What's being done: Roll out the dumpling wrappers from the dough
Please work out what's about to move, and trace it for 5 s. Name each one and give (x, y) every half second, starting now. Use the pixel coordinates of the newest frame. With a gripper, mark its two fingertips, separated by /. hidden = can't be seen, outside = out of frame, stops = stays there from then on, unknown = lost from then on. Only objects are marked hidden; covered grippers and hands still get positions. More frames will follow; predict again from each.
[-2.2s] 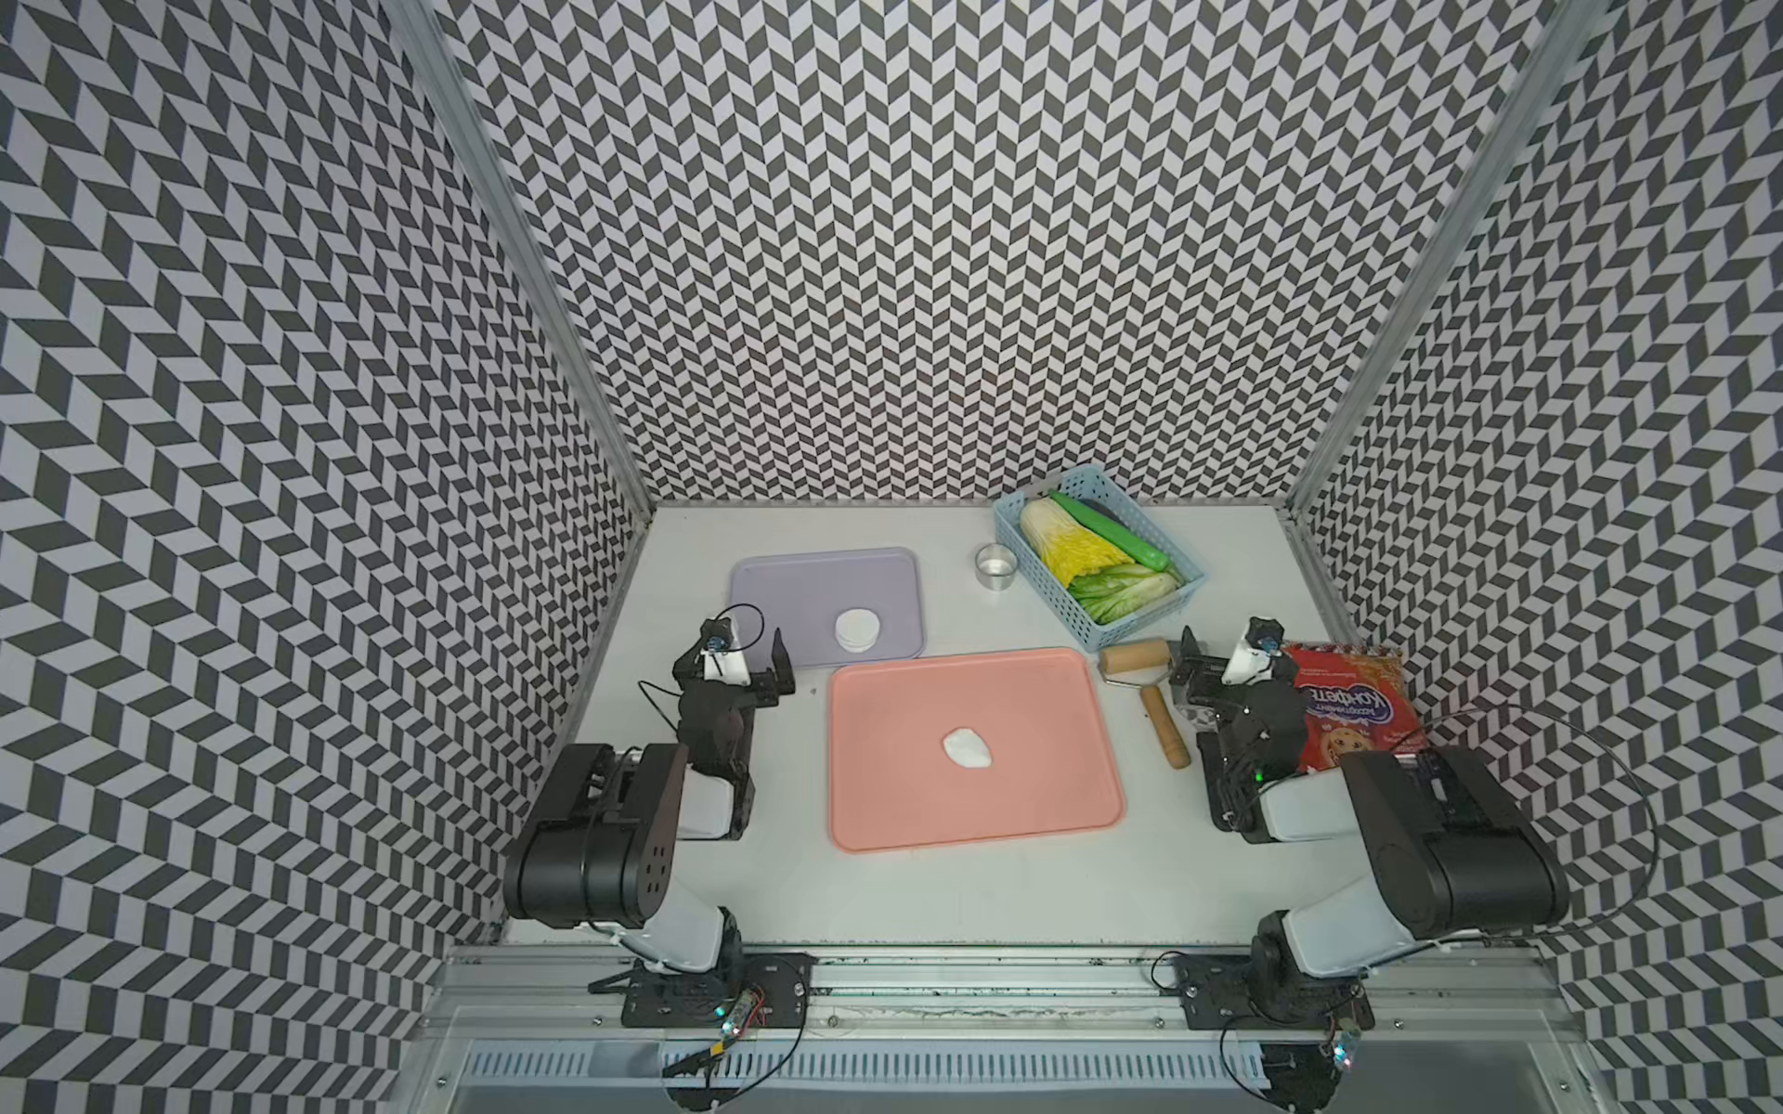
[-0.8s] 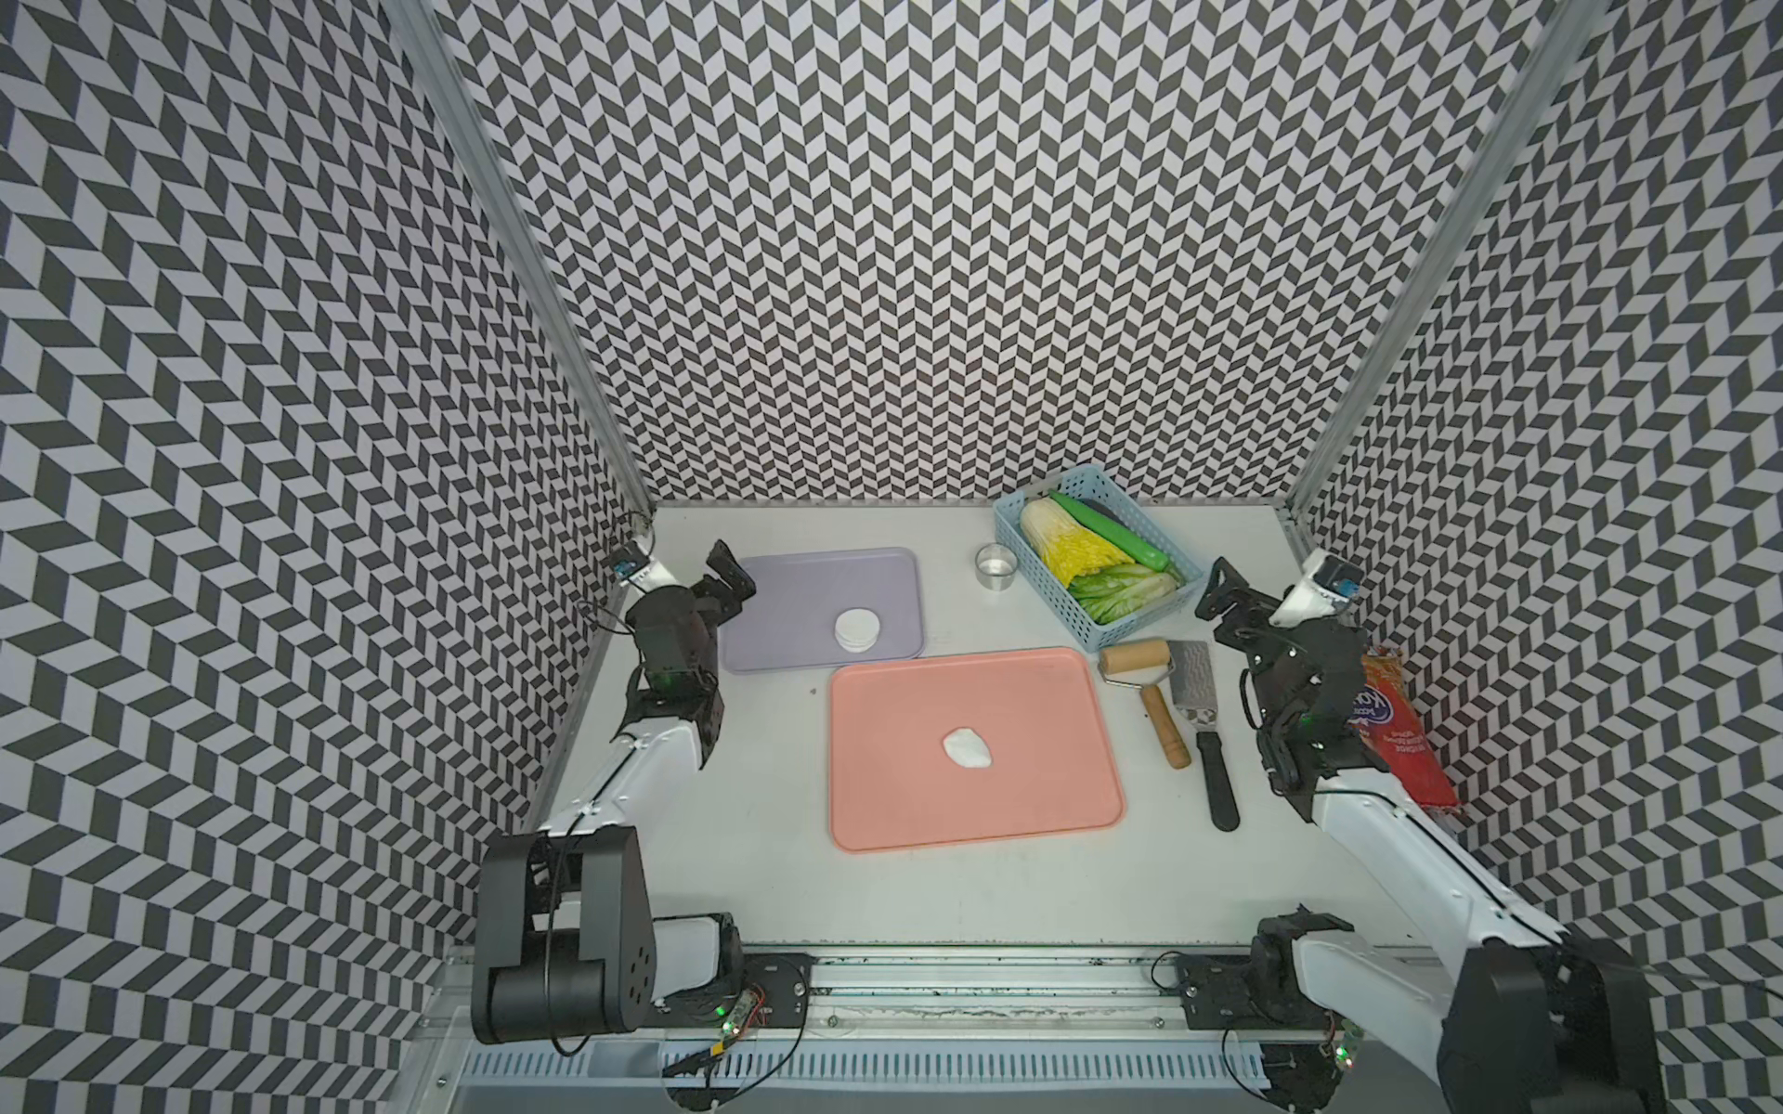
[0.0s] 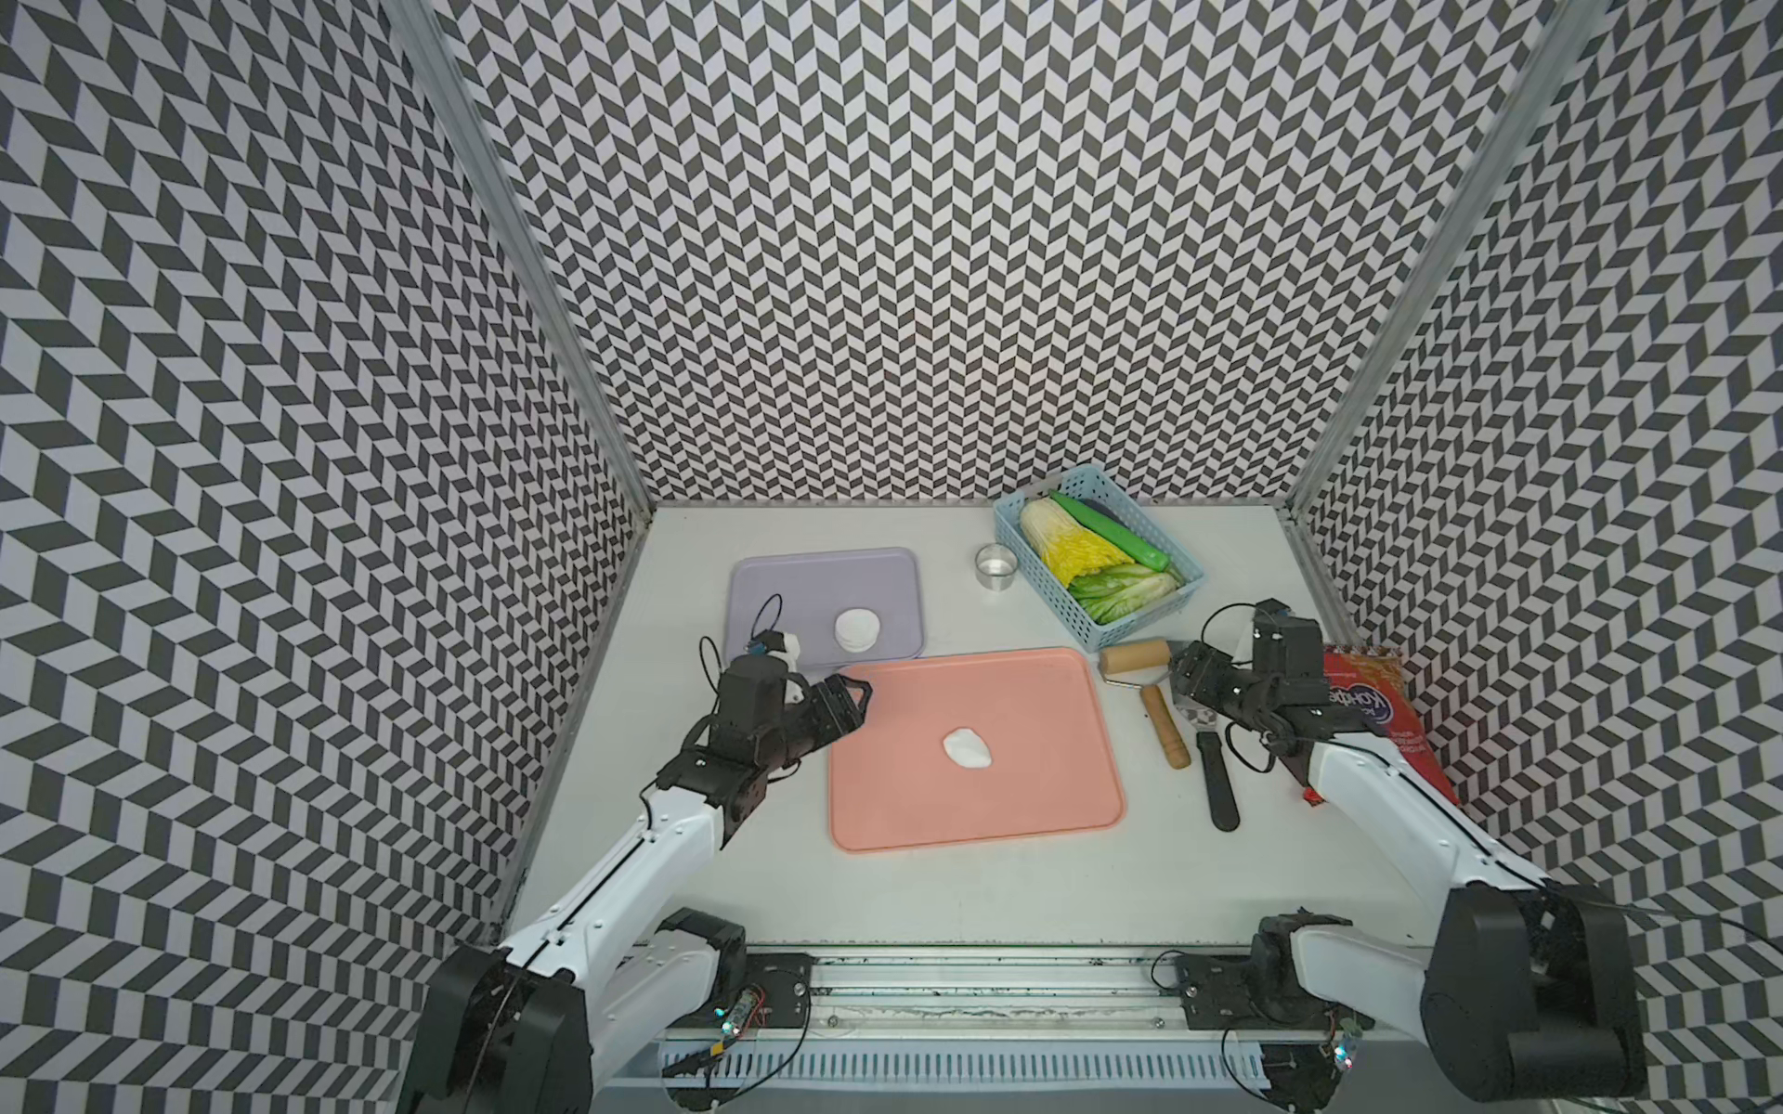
wooden dough roller: (1148, 691) (1148, 691) (1145, 692) (1138, 693) (1133, 685) (1086, 682) (1017, 697) (1003, 693) (1002, 695) (1000, 696) (970, 670)
robot's left gripper: (831, 709)/(869, 687) (859, 781)/(894, 762) (839, 783)/(877, 764) (829, 768)/(869, 750) (839, 738)/(880, 721) (913, 693)/(956, 686) (985, 709)/(1019, 710) (996, 699)/(1010, 698) (979, 692)/(998, 690) (985, 694)/(994, 692) (974, 685)/(976, 685)
robot's right gripper: (1170, 659)/(1218, 682) (1129, 690)/(1178, 705) (1117, 705)/(1158, 714) (1121, 714)/(1145, 718) (1131, 716)/(1150, 720) (1076, 712)/(1093, 709) (1002, 745)/(1018, 736) (992, 739)/(1010, 730) (999, 738)/(1017, 729) (994, 743)/(1012, 734) (989, 745)/(1034, 723)

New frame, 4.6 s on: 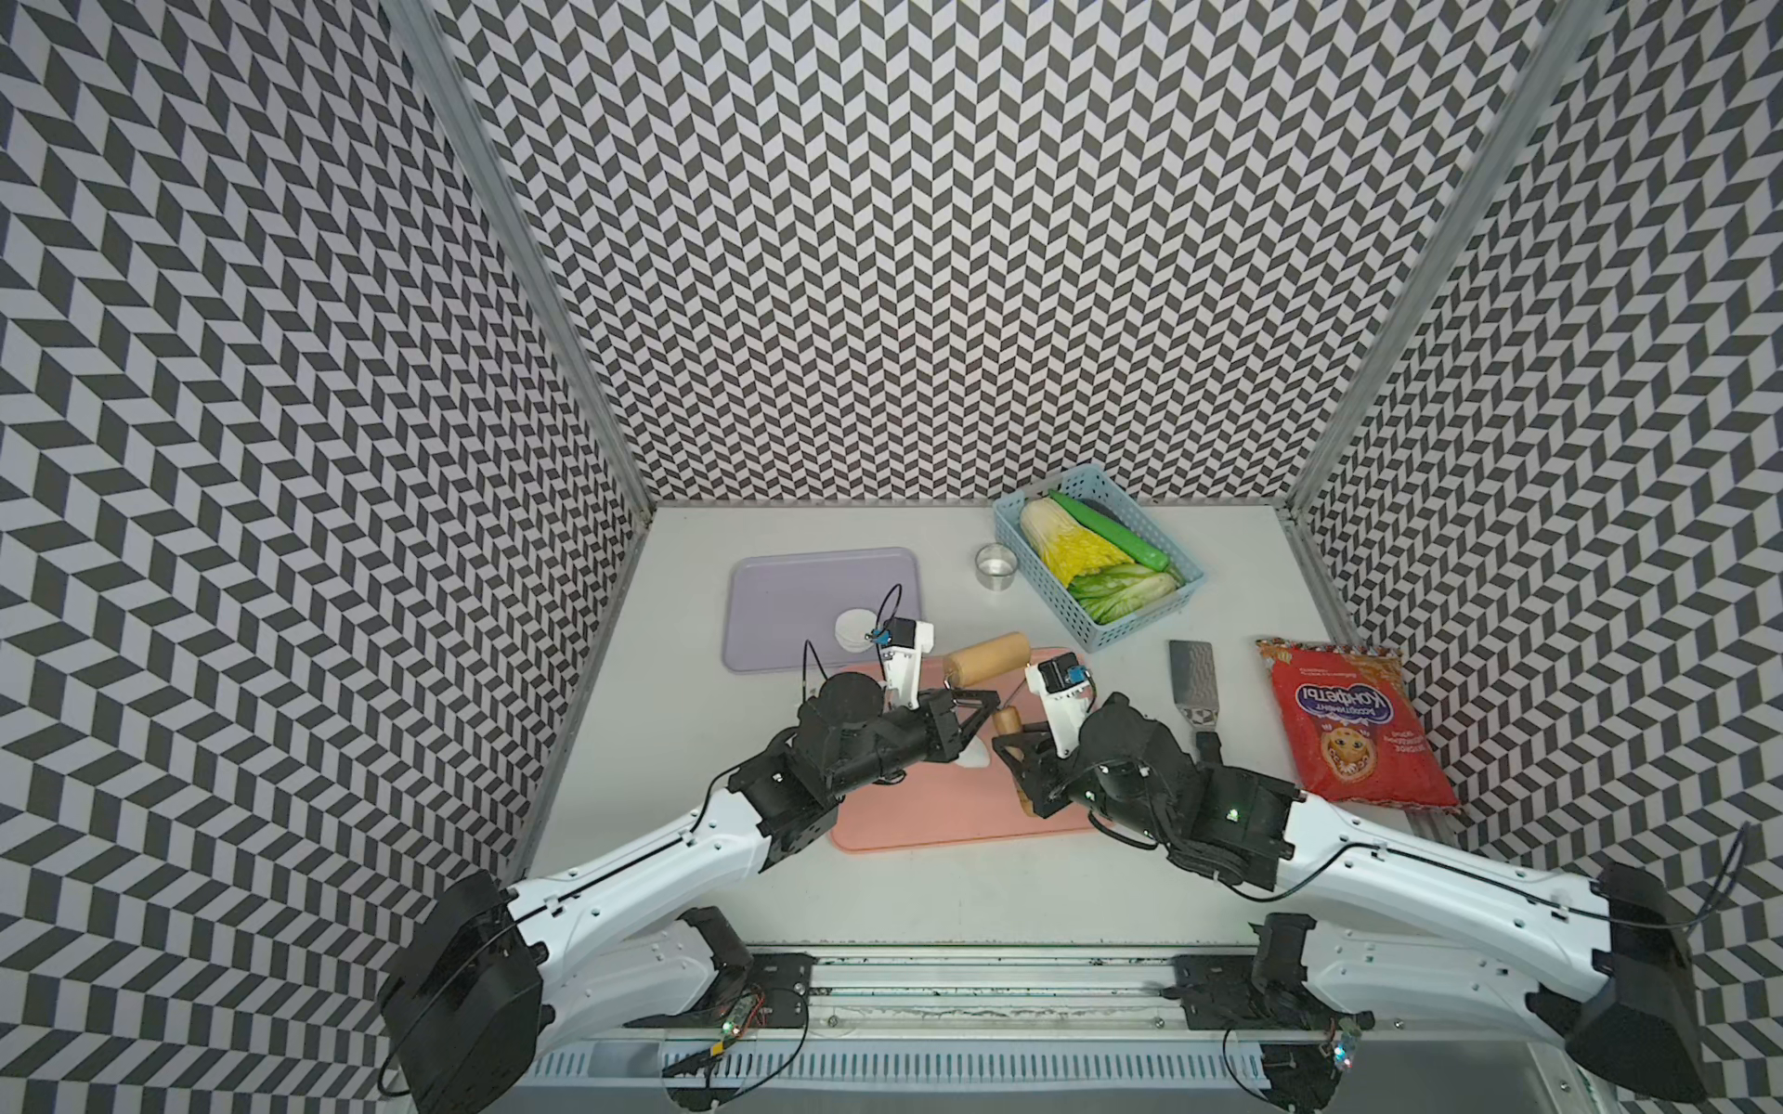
wooden dough roller: (1000, 696) (962, 663) (936, 632) (931, 617) (927, 620) (919, 625) (916, 633) (914, 639) (978, 623) (1004, 663) (999, 667)
robot's left gripper: (993, 695)/(995, 694) (958, 673)/(960, 672) (920, 621)/(920, 621) (924, 613)/(924, 613) (916, 623)/(917, 622) (903, 624)/(904, 623) (905, 633)/(906, 632) (903, 638)/(904, 637) (906, 658)/(930, 652) (921, 688)/(960, 681) (959, 683)/(996, 676)
robot's right gripper: (993, 744)/(1011, 735) (997, 746)/(1047, 722) (1009, 729)/(1026, 714) (987, 697)/(987, 689) (984, 668)/(986, 668) (964, 678)/(965, 679) (962, 678)/(964, 680) (964, 677)/(966, 679) (1014, 652)/(1020, 655) (1046, 693)/(1055, 696) (1039, 696)/(1043, 697)

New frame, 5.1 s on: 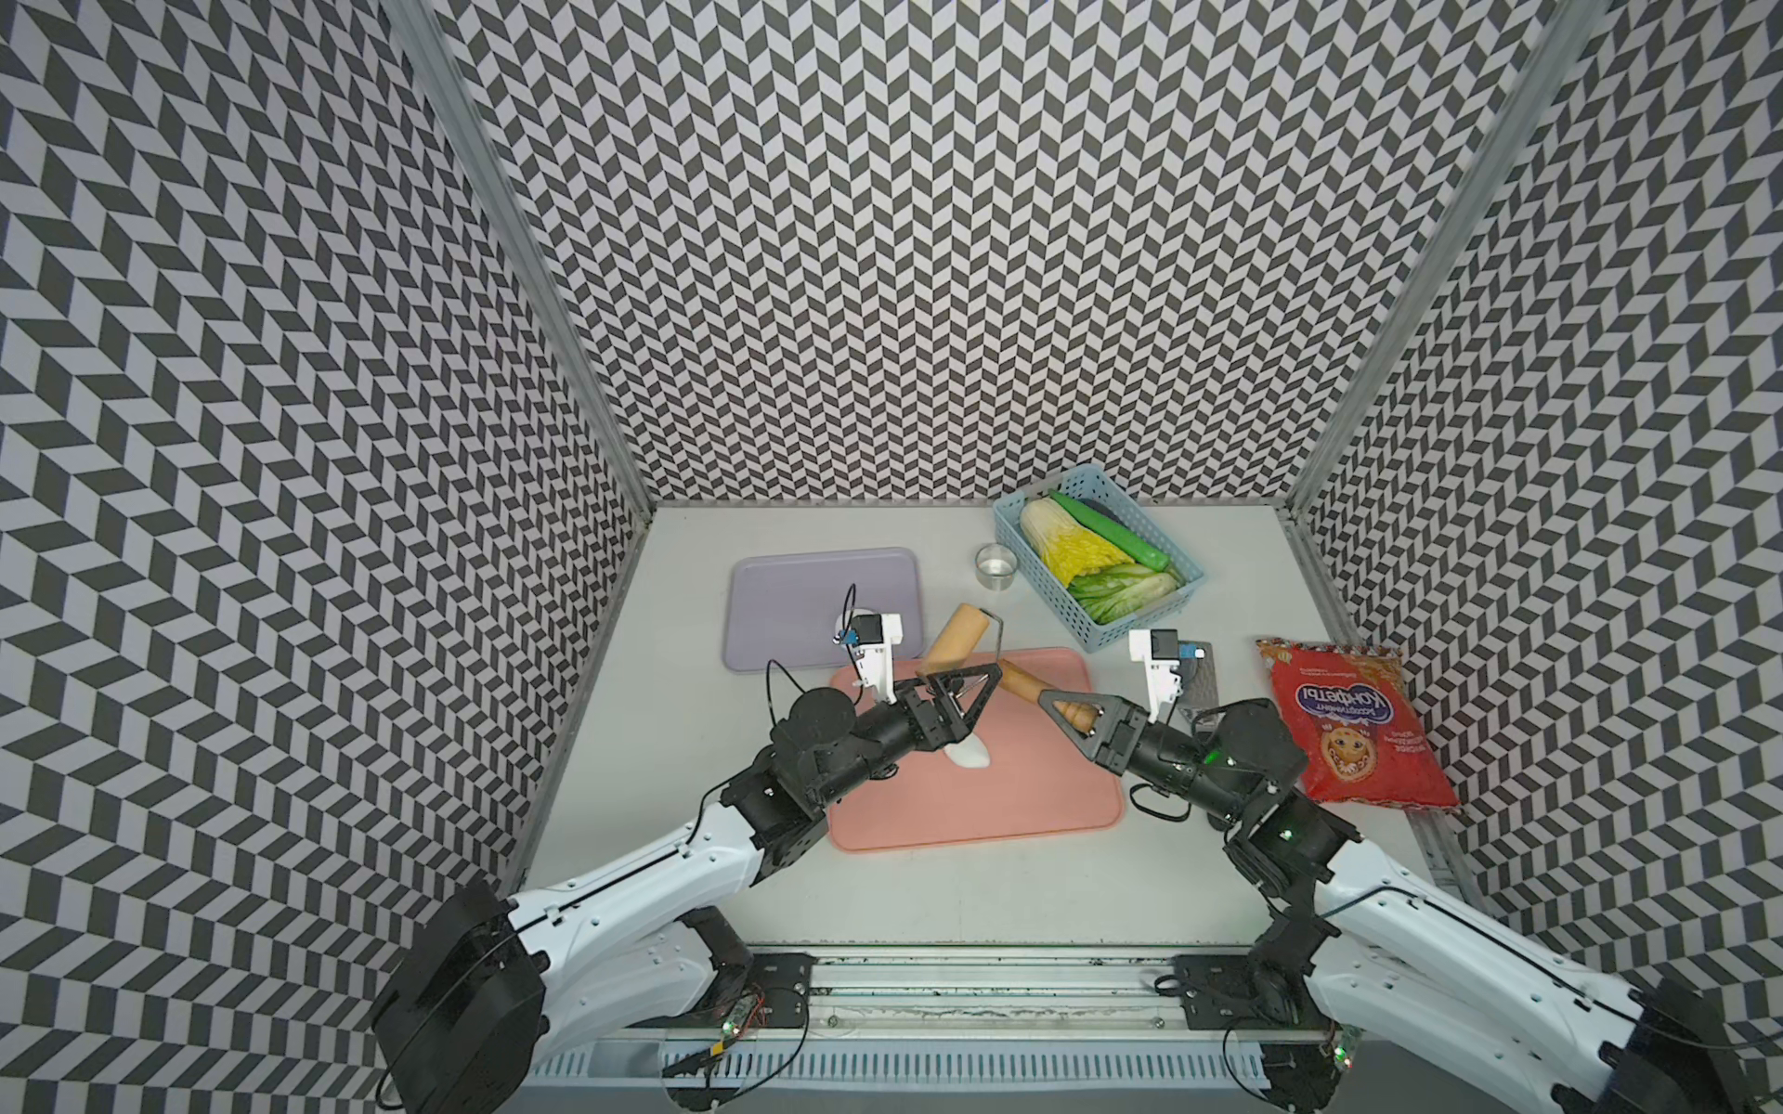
robot's left gripper: (963, 676)/(998, 669) (989, 647)/(1005, 643) (998, 648)/(1020, 646) (985, 647)/(1010, 646) (1015, 648)/(1032, 650) (1014, 644)/(1024, 645) (1016, 646)/(1026, 646) (1010, 650)/(1020, 651) (1008, 651)/(1018, 652) (1009, 651)/(1018, 651) (959, 667)/(995, 662)

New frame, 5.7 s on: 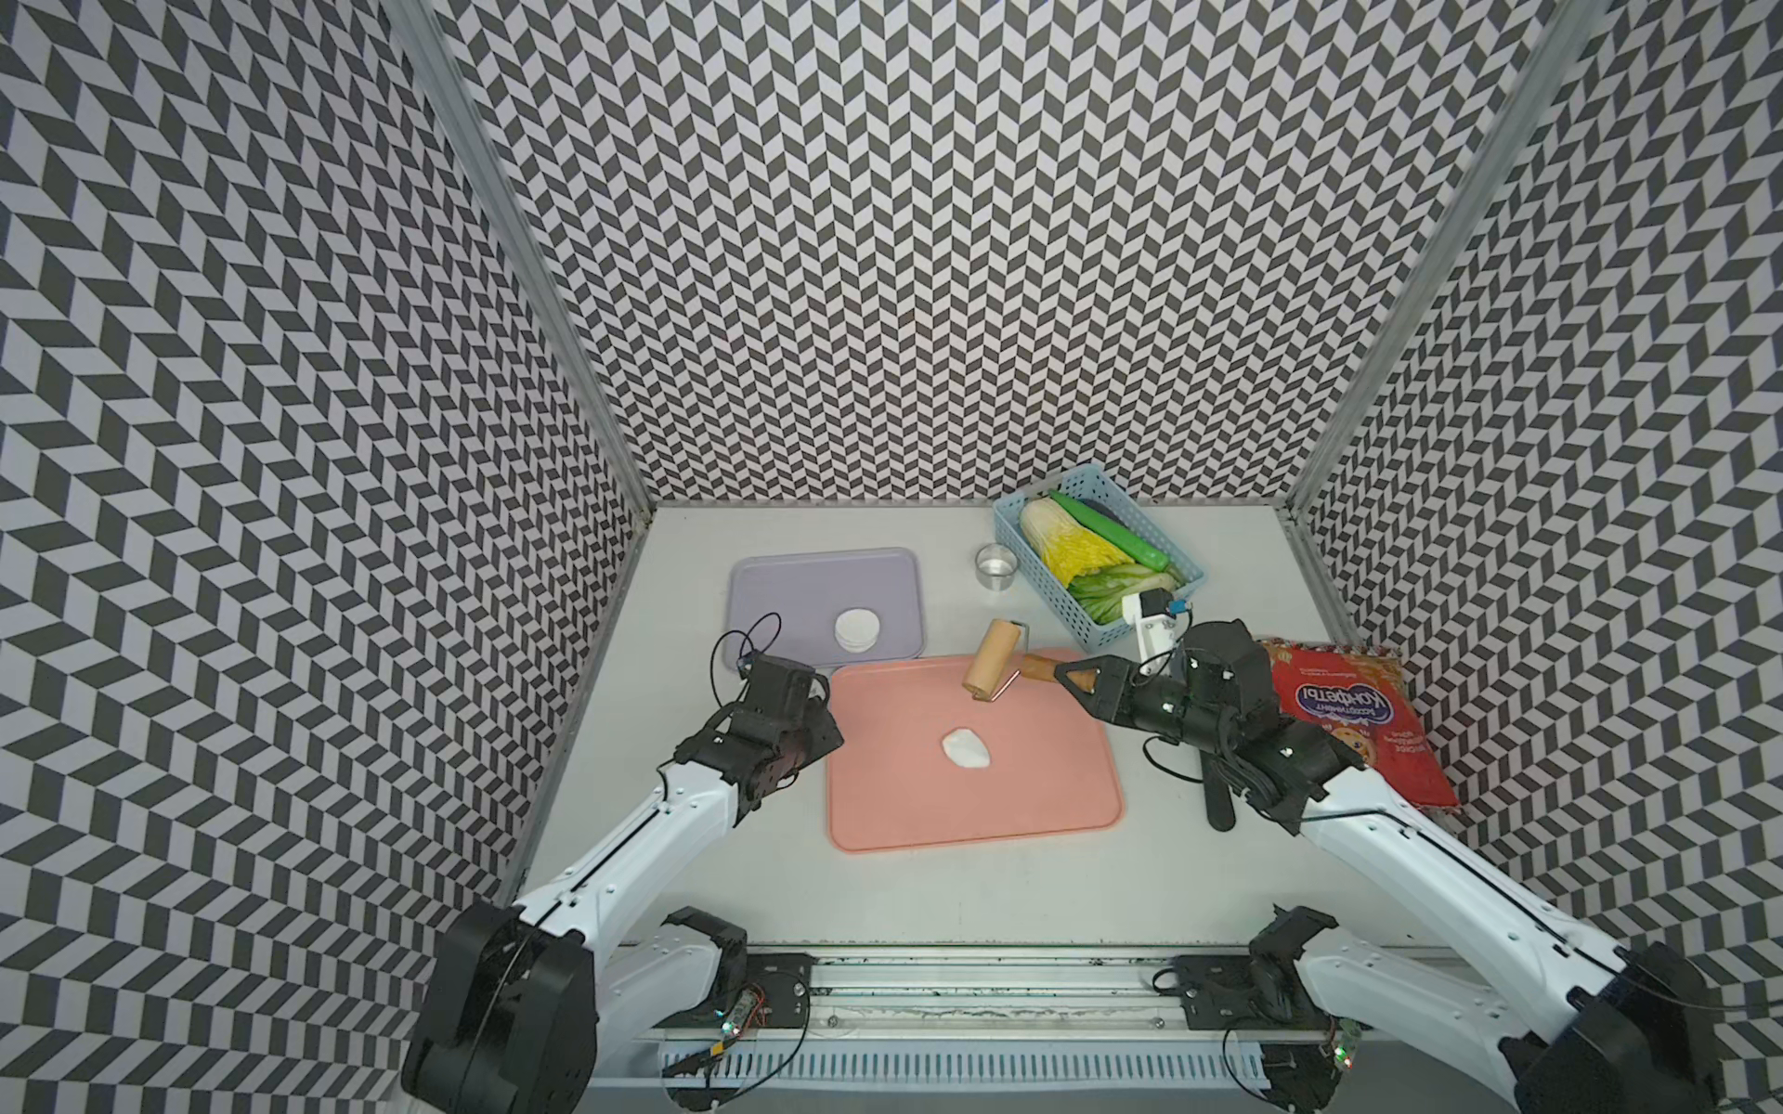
wooden dough roller: (1022, 666) (1018, 687) (1016, 709) (1029, 730) (1043, 744) (1048, 748) (1047, 747) (1041, 745) (1036, 742) (1028, 739) (1019, 737)
pink tray: (972, 746) (977, 748) (983, 749) (996, 751) stops
robot's left gripper: (798, 739)/(831, 720) (814, 767)/(835, 757) (848, 764)/(851, 764) (861, 770)/(864, 769) stops
robot's right gripper: (1056, 671)/(1069, 674) (1052, 686)/(1064, 689) (1048, 704)/(1061, 706) (1056, 719)/(1071, 721) (1071, 741)/(1086, 744) (1063, 741)/(1077, 744) (1079, 738)/(1094, 741) (1057, 732)/(1071, 734) (1069, 737)/(1085, 738) (1052, 734)/(1067, 735) (1067, 738)/(1082, 739)

